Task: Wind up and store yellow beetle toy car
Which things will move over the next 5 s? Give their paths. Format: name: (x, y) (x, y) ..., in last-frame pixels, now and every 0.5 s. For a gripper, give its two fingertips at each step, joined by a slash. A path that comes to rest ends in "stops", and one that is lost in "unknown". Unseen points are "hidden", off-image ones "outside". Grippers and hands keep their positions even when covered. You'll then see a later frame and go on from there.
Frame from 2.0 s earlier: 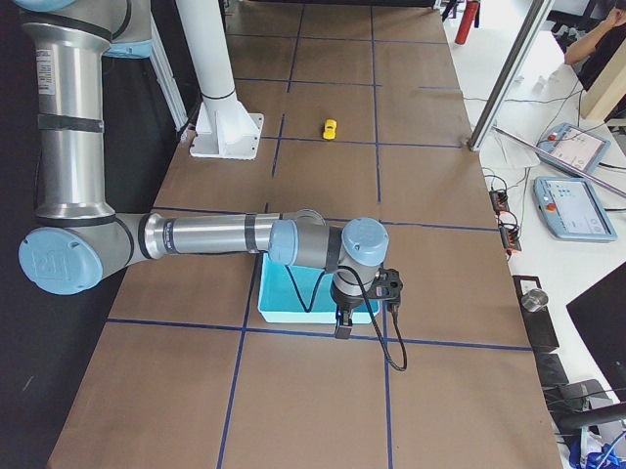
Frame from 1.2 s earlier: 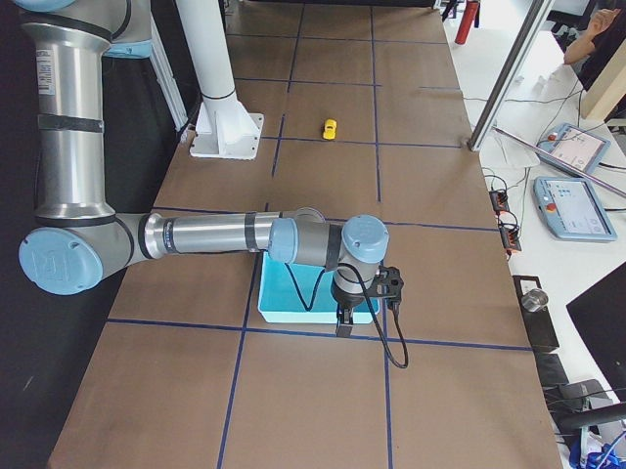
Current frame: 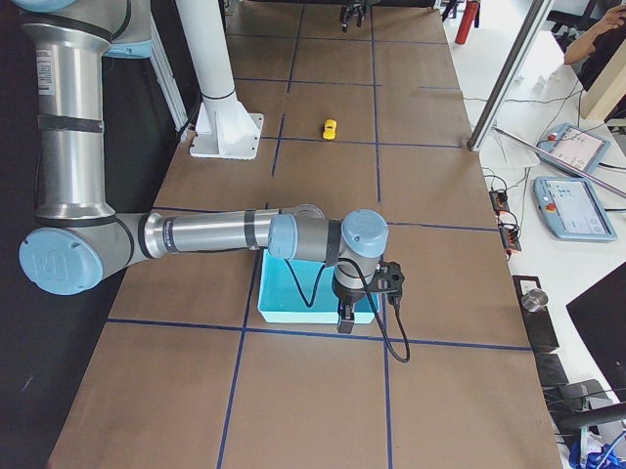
robot's left gripper: (362, 32)/(349, 36) (351, 58)/(333, 58) (333, 75)/(313, 72) (322, 89)/(300, 85) (336, 103)/(314, 100) (344, 115)/(323, 113) (344, 125)/(323, 123) (340, 132)/(320, 130) (340, 135)/(320, 133) stops

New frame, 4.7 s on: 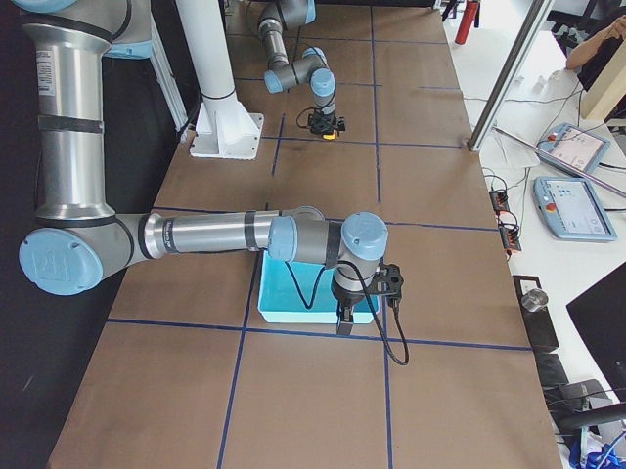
robot's left gripper: (340, 137)/(320, 135) (338, 138)/(322, 136) (336, 138)/(324, 136) (339, 134)/(328, 133) (348, 135)/(336, 134) (349, 138)/(337, 138) (345, 143)/(332, 142) stops

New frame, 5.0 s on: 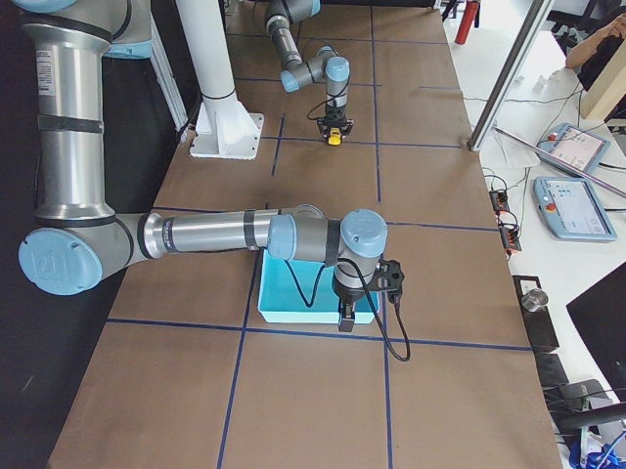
yellow beetle toy car: (335, 136) (334, 135) (333, 133) (333, 132) (331, 145) (327, 174) (323, 200) (323, 207) (323, 207) (323, 207) hidden
robot's left gripper: (342, 144)/(330, 144) (341, 143)/(330, 142) (340, 141)/(329, 140) (340, 140)/(328, 139) (346, 137)/(326, 136) (347, 136)/(327, 135) (353, 129)/(332, 129) (370, 108)/(349, 109) (391, 79)/(370, 83) (404, 54)/(385, 61) (412, 29)/(396, 39)
robot's right gripper: (343, 291)/(343, 325) (343, 291)/(343, 325) (343, 291)/(343, 325) (343, 291)/(343, 325) (344, 290)/(343, 324) (344, 289)/(344, 323) (344, 288)/(344, 322) (344, 288)/(344, 322) (344, 287)/(344, 321) (344, 287)/(344, 321) (347, 278)/(349, 312)

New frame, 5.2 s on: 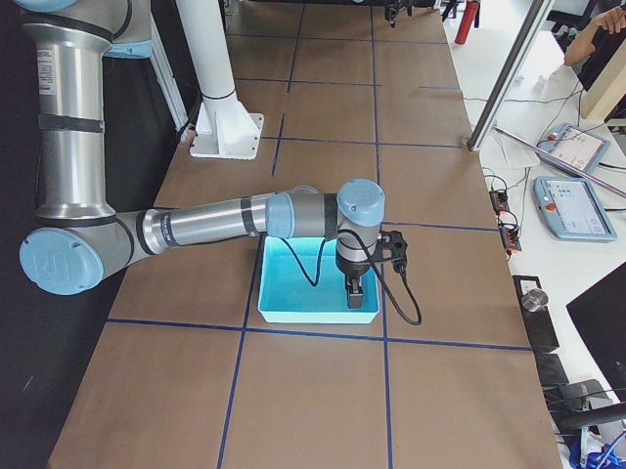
robot's left gripper: (412, 23)/(396, 33) (396, 15)/(387, 25) (384, 0)/(380, 11) outside outside stops
robot's right gripper: (348, 270)/(351, 304) (350, 244)/(360, 273) (350, 220)/(366, 244) (345, 189)/(366, 207) (328, 173)/(351, 186) (313, 180)/(337, 186) (313, 191)/(338, 194) (310, 198)/(334, 201) stops

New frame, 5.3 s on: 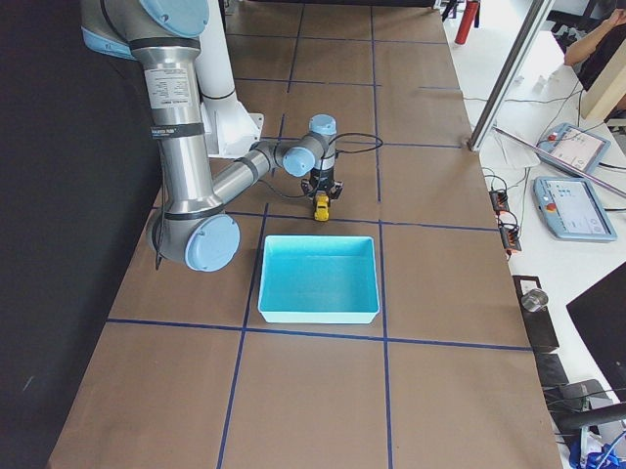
yellow beetle toy car: (322, 207) (319, 220) (317, 233) (315, 248) (316, 266) (317, 285) (316, 287) stops
robot's right gripper: (314, 204)/(328, 205) (315, 201)/(327, 202) (311, 213)/(325, 214) (308, 247)/(322, 247) (312, 270)/(326, 270) (309, 281)/(324, 282) (307, 284)/(321, 284) (307, 284)/(324, 284) (299, 277)/(327, 278) (298, 278)/(328, 285) (295, 298)/(319, 322)

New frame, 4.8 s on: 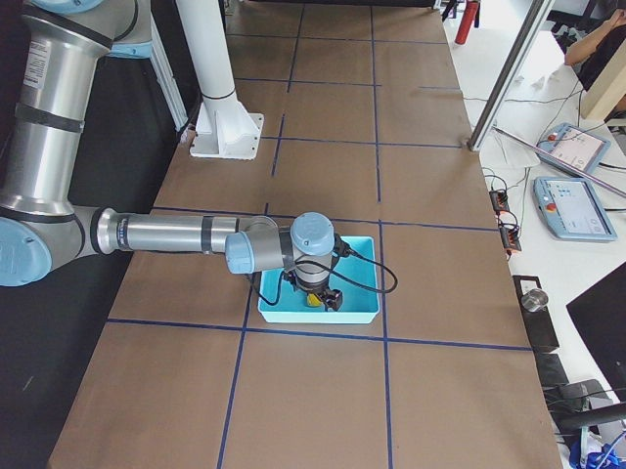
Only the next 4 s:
robot's right gripper: (298, 291)/(326, 308) (289, 306)/(302, 341) (300, 300)/(294, 338) (304, 304)/(294, 340) (308, 306)/(301, 342) (312, 302)/(308, 337) stops

